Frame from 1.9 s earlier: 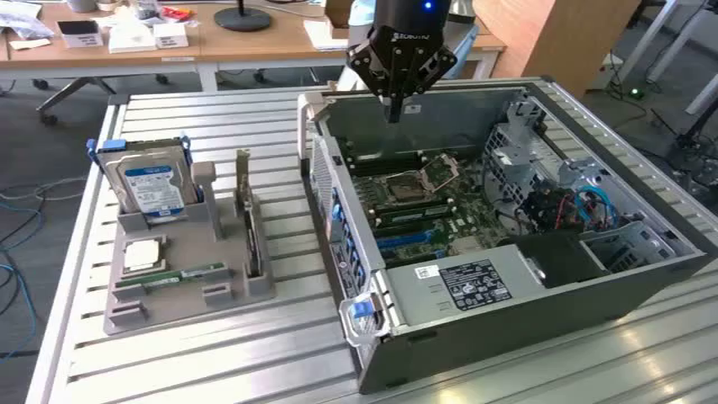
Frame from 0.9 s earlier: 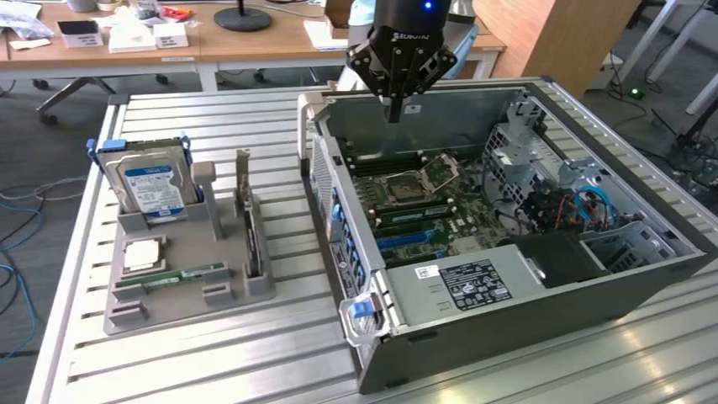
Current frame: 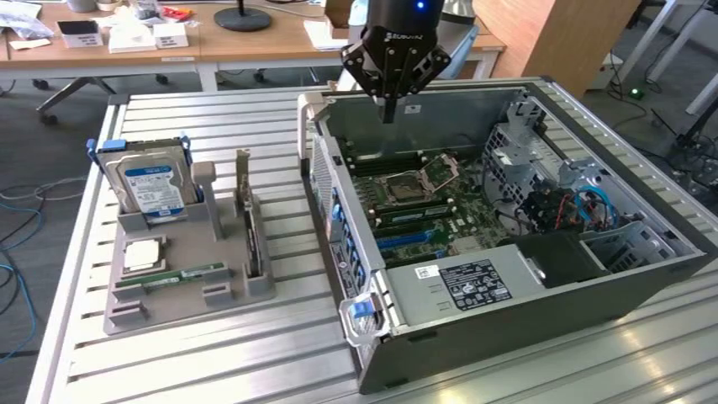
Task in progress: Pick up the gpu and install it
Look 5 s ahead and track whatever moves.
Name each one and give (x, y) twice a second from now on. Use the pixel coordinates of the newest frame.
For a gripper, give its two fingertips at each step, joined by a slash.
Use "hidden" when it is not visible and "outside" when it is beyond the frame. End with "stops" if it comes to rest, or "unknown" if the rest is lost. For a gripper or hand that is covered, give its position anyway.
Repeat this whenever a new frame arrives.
gripper: (385, 119)/(384, 119) (378, 119)/(378, 119) (371, 120)/(370, 120) (364, 121)/(364, 121) (358, 121)/(357, 121) (349, 122)/(349, 122) (340, 123)/(340, 123) (330, 124)/(330, 124) (321, 125)/(321, 125) (313, 126)/(312, 126) (304, 127)/(303, 127)

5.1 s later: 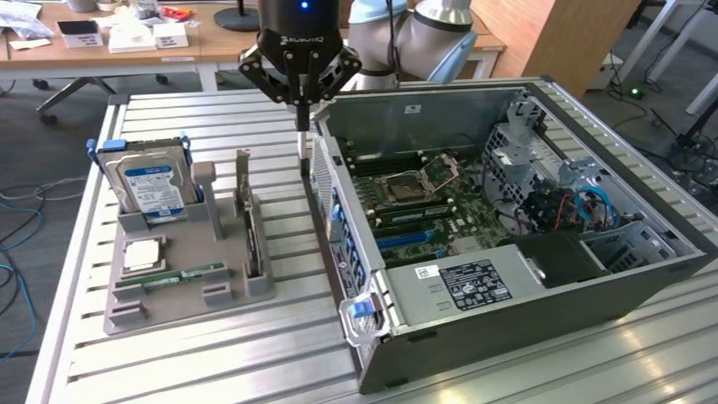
gripper: (302, 127)/(301, 127) (291, 128)/(291, 128) (281, 129)/(281, 129) (272, 130)/(271, 131) (262, 132)/(262, 132) (255, 133)/(254, 133) (245, 135)/(244, 135) (236, 136)/(236, 136) (229, 138)/(229, 138) stops

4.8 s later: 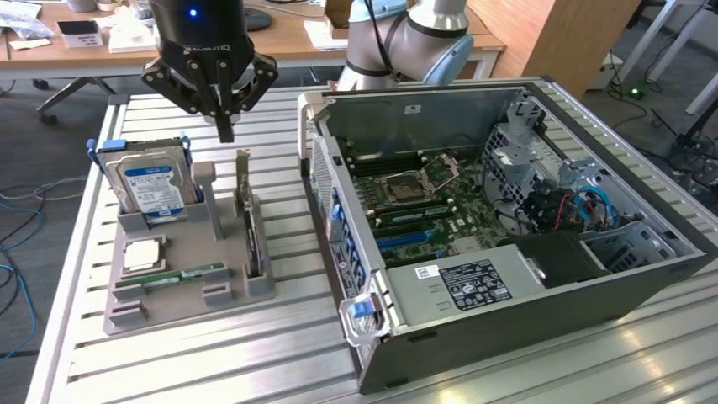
gripper: (227, 138)/(227, 138) (227, 140)/(227, 140) (227, 144)/(227, 144) (228, 149)/(227, 149) (228, 153)/(228, 153) (228, 154)/(228, 154) (228, 154)/(228, 154) (228, 154)/(228, 154) (228, 154)/(228, 154) (235, 153)/(221, 154) (243, 152)/(212, 154)

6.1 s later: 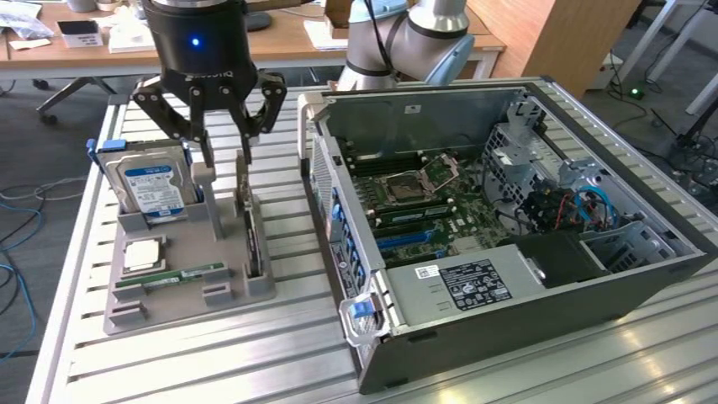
gripper: (247, 159)/(212, 162) (247, 165)/(213, 168) (248, 171)/(214, 174) (249, 177)/(216, 179) (250, 182)/(217, 185) (251, 187)/(218, 190) (252, 193)/(220, 195) (252, 197)/(221, 200) (253, 202)/(222, 205) (253, 207)/(223, 210) (255, 208)/(224, 211)

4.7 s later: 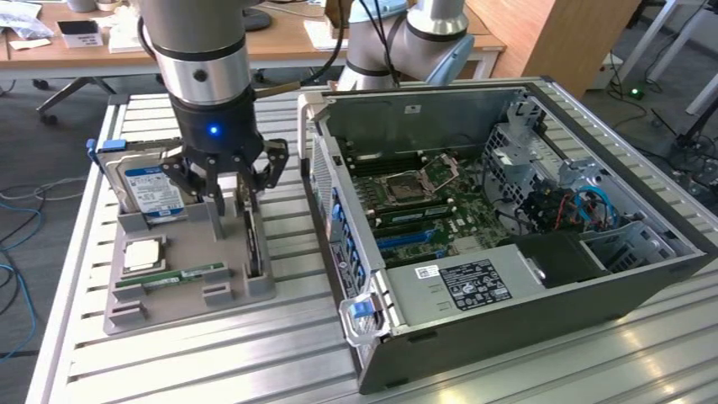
gripper: (254, 208)/(223, 211) (258, 208)/(228, 211) (261, 210)/(231, 213) (264, 213)/(235, 216) (266, 217)/(237, 220) (267, 221)/(238, 224) (267, 225)/(239, 228) stops

